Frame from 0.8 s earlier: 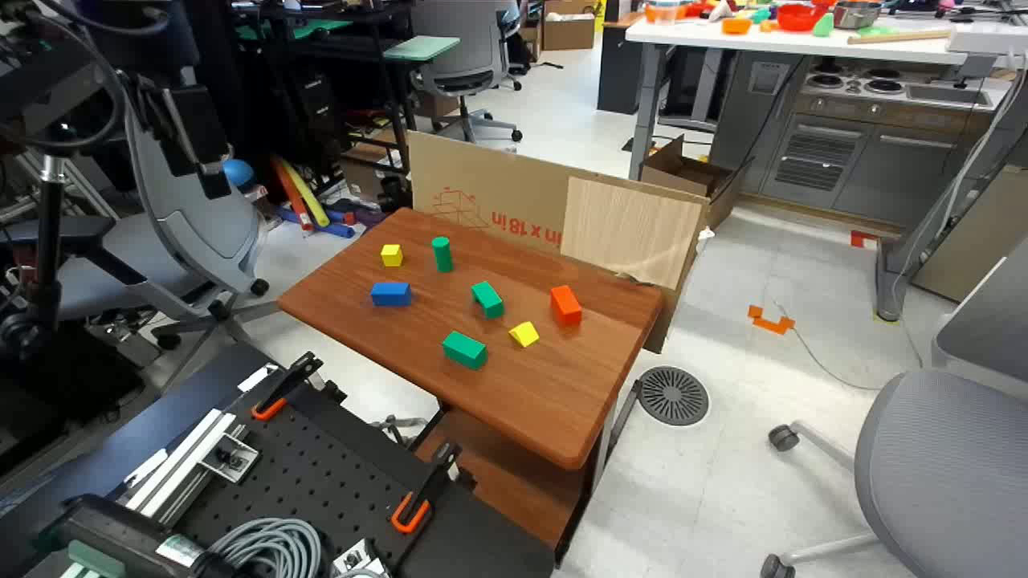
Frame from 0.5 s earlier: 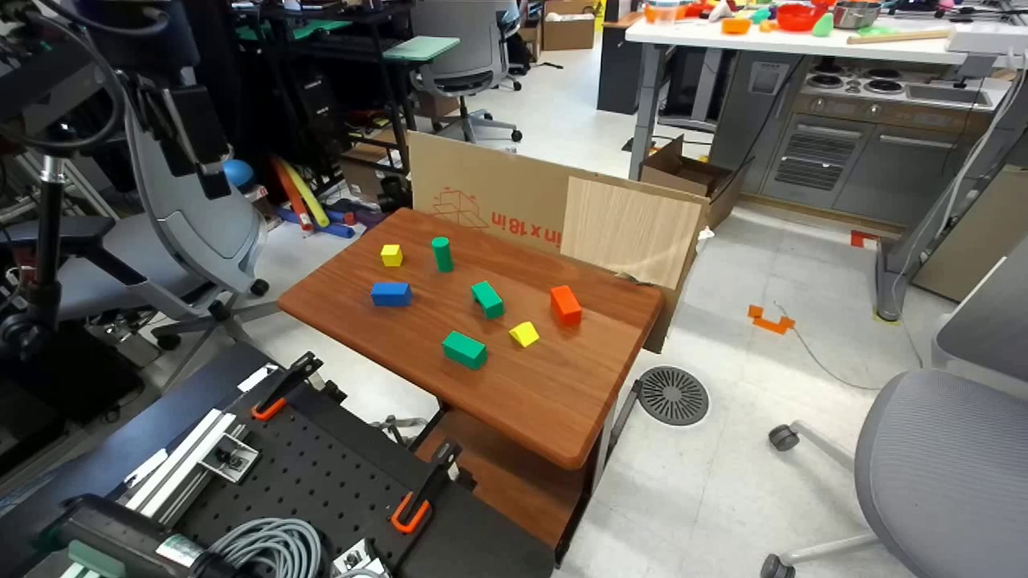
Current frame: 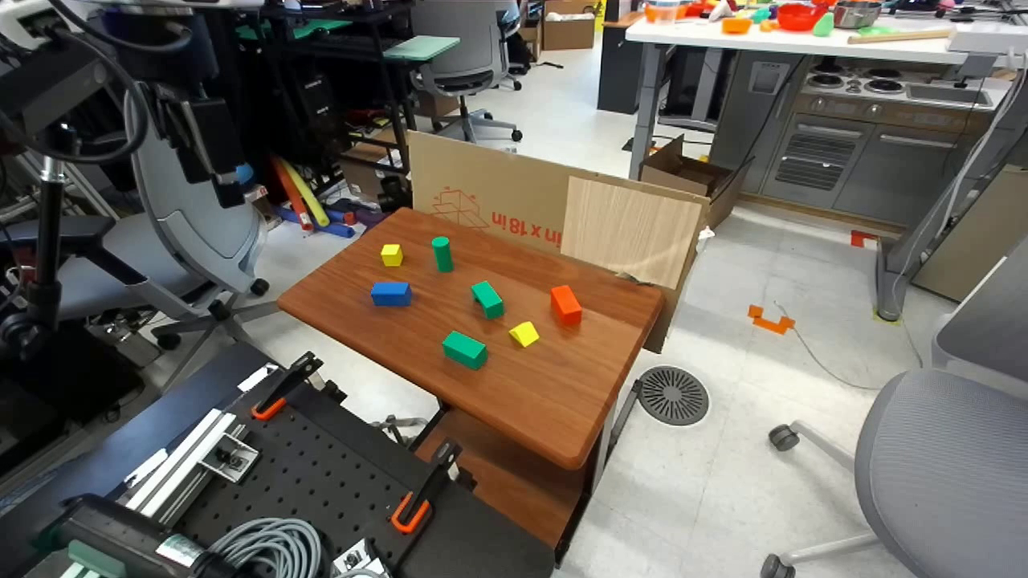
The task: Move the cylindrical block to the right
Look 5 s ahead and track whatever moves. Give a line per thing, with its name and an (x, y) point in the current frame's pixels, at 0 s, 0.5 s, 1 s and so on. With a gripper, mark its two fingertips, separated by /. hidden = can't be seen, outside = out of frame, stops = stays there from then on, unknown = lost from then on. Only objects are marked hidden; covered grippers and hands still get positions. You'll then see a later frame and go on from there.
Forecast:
gripper: (234, 202)/(202, 180) (327, 235)/(300, 206) (399, 245)/(373, 221) (434, 229)/(407, 209) (455, 229)/(428, 211) (457, 230)/(428, 215) (457, 242)/(428, 229) (455, 251)/(426, 238) (456, 254)/(442, 249) (454, 254)/(443, 251) (461, 223)/(450, 219)

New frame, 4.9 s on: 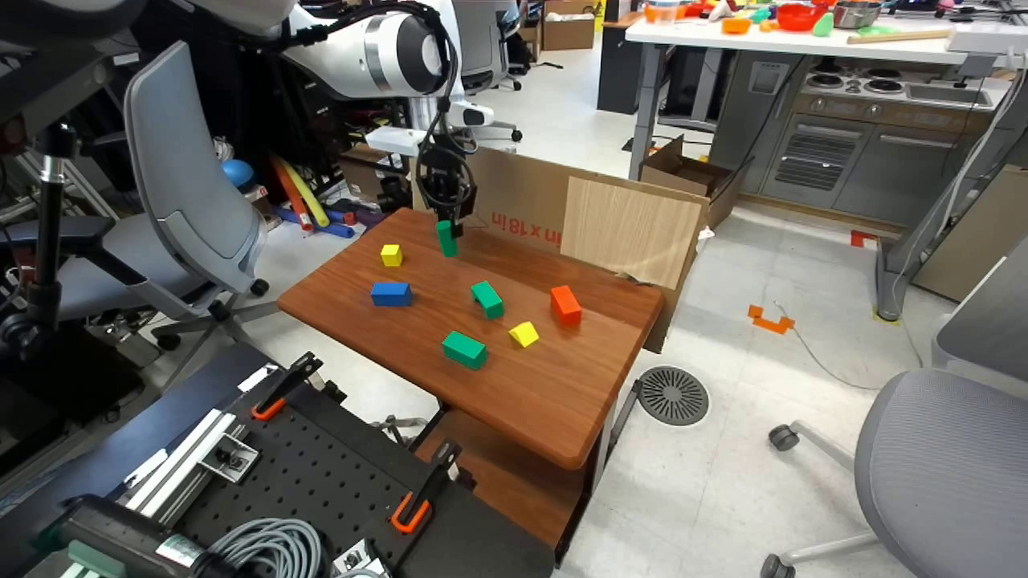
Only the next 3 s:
green cylindrical block: (447, 238) (469, 236) (491, 235) (511, 244) (522, 264) stops
gripper: (458, 237)/(447, 233) (480, 205)/(468, 201) (513, 219)/(502, 212) (520, 246)/(511, 238) (534, 271)/(525, 262) (537, 269)/(524, 256) (533, 243)/(507, 224)

